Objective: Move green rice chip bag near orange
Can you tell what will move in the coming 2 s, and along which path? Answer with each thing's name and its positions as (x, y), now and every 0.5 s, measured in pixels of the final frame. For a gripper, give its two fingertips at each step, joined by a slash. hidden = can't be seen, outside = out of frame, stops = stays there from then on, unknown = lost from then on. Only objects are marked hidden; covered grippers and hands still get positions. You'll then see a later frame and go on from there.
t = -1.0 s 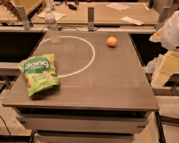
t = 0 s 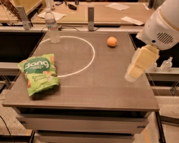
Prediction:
robot gripper with yellow fingers: (129, 80)/(127, 77) (105, 75)/(103, 71) (89, 73)/(88, 70) (85, 74)/(83, 70) (70, 77)/(69, 73)

